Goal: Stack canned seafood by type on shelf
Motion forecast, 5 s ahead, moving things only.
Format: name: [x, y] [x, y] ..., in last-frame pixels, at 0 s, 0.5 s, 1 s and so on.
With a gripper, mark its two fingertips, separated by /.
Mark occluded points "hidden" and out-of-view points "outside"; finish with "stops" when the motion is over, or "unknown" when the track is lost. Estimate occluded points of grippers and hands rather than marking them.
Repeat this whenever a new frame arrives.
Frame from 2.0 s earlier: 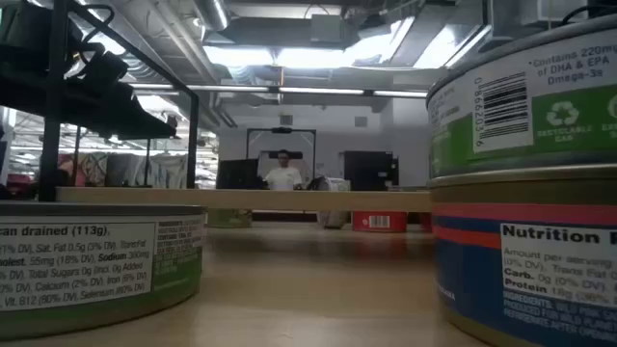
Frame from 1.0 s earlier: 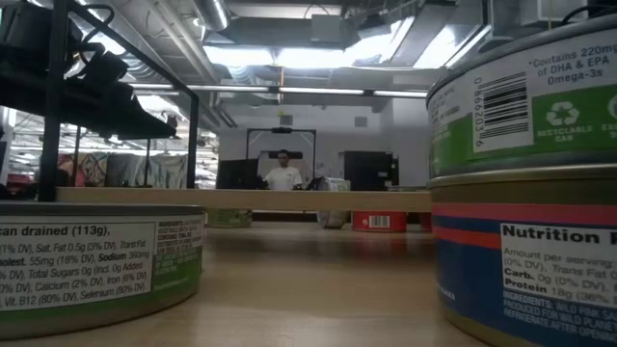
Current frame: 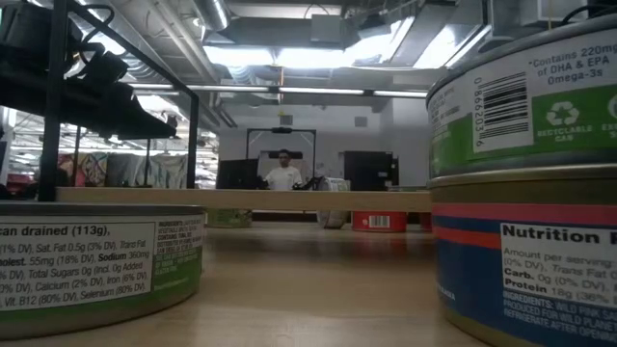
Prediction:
right gripper: outside outside outside [469, 127]/[482, 135] [441, 148]/[461, 154] [417, 173]/[442, 176] [423, 178]/[451, 181] [431, 183]/[459, 186] stops

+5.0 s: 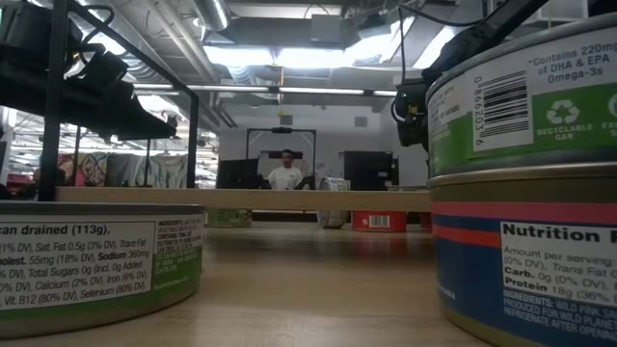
silver can with pale green label: [414, 198] [414, 198] [405, 197] [411, 196] [410, 195] [407, 187] [412, 166] [424, 161] [439, 167] [455, 173] [461, 177]
right gripper: [430, 183]/[460, 187] [428, 186]/[457, 192] [420, 188]/[446, 199] [417, 187]/[440, 203] [416, 186]/[436, 203] [414, 176]/[432, 196] [420, 152]/[436, 176] [427, 145]/[433, 167] [435, 148]/[426, 167] [442, 151]/[419, 166] [448, 152]/[419, 167]

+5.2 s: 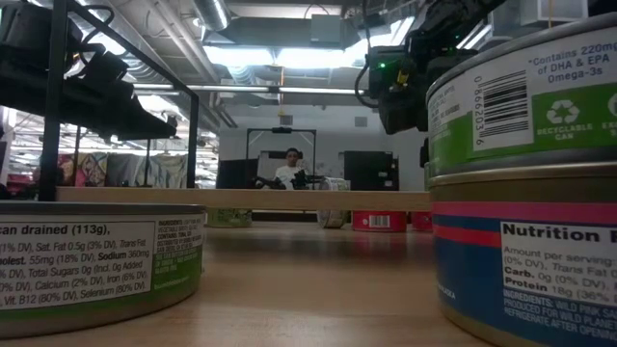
green and white tuna can: [333, 202] [333, 202] [333, 202] [333, 202] [333, 202] [333, 202] [333, 202] [333, 202] [319, 201] [298, 167] [275, 131]
right gripper: [449, 152]/[421, 168] [452, 147]/[424, 167] [376, 138]/[373, 157] [328, 138]/[340, 151] [320, 152]/[341, 160] [323, 167]/[349, 175] [324, 181]/[354, 186] [326, 195]/[355, 198] [316, 190]/[341, 197] [302, 144]/[320, 158] [284, 103]/[302, 124]

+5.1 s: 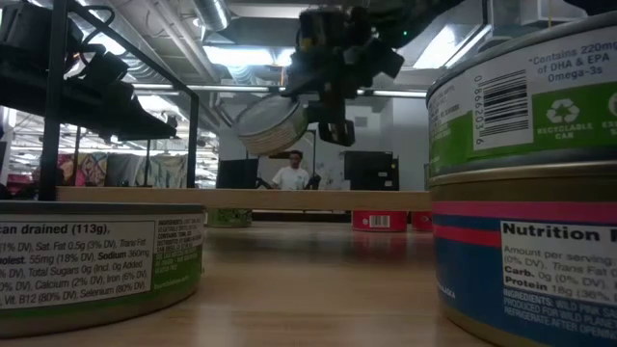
green and white tuna can: [271, 124] [249, 136] [227, 148] [210, 159] [214, 169] [212, 176] [222, 176] stops
left gripper: [175, 129]/[174, 135] [175, 129]/[174, 135] [175, 129]/[174, 135] [175, 129]/[174, 135] [175, 129]/[174, 135] [176, 125]/[174, 132] [179, 105]/[176, 115] [184, 92]/[177, 108] [191, 92]/[183, 113] [196, 97]/[189, 120] [197, 100]/[192, 125]
right gripper: [281, 94]/[298, 118] [262, 110]/[279, 135] [243, 126]/[260, 152] [228, 142]/[245, 170] [231, 157]/[249, 185] [238, 156]/[254, 184] [250, 143]/[261, 170] [257, 138]/[266, 160] [259, 144]/[272, 160] [256, 158]/[272, 176] [257, 180]/[274, 197]

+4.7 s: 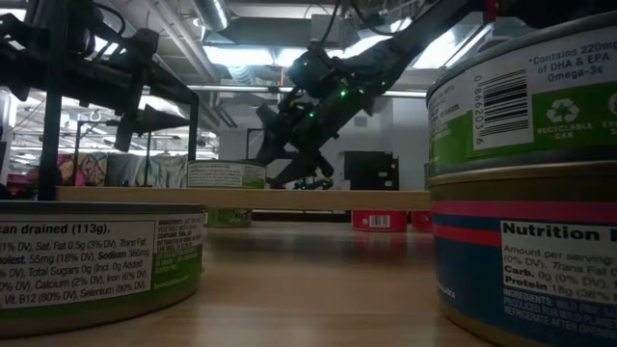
green tuna can: [228, 215] [228, 215] [228, 215] [228, 215] [228, 215] [228, 215] [229, 215] [231, 215] [233, 215] [239, 209] [255, 195]
left gripper: [197, 98]/[191, 122] [197, 100]/[192, 125] [201, 91]/[194, 115] [210, 97]/[198, 114] [215, 144]/[198, 153] [218, 183]/[195, 190] [228, 196]/[208, 206] [231, 199]/[212, 210] [232, 200]/[214, 212] [235, 194]/[219, 208] [244, 179]/[230, 197]
right gripper: [255, 166]/[270, 186] [256, 180]/[273, 197] [254, 168]/[273, 185] [276, 130]/[291, 147] [328, 76]/[336, 93] [348, 68]/[354, 83] [348, 68]/[354, 83] [344, 78]/[350, 93] [339, 91]/[346, 105] [322, 113]/[332, 128] [308, 132]/[320, 150]

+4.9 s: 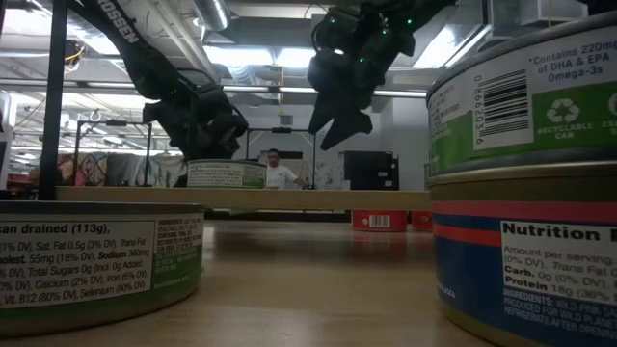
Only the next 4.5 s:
green tuna can: [252, 199] [269, 180] [279, 170] [280, 167] [280, 165] [281, 160] [298, 143] [343, 120] [401, 96] [440, 74]
left gripper: [241, 182]/[227, 200] [254, 167]/[242, 188] [258, 162]/[251, 183] [259, 161]/[253, 182] [259, 160]/[254, 181] [261, 158]/[256, 180] [265, 157]/[255, 176] stops
right gripper: [310, 132]/[321, 149] [298, 130]/[317, 151] [300, 137]/[316, 167] [287, 140]/[305, 169] [284, 144]/[302, 173] [280, 141]/[292, 171] [295, 128]/[310, 153] [338, 107]/[352, 132] [398, 80]/[403, 112] [443, 56]/[432, 93]

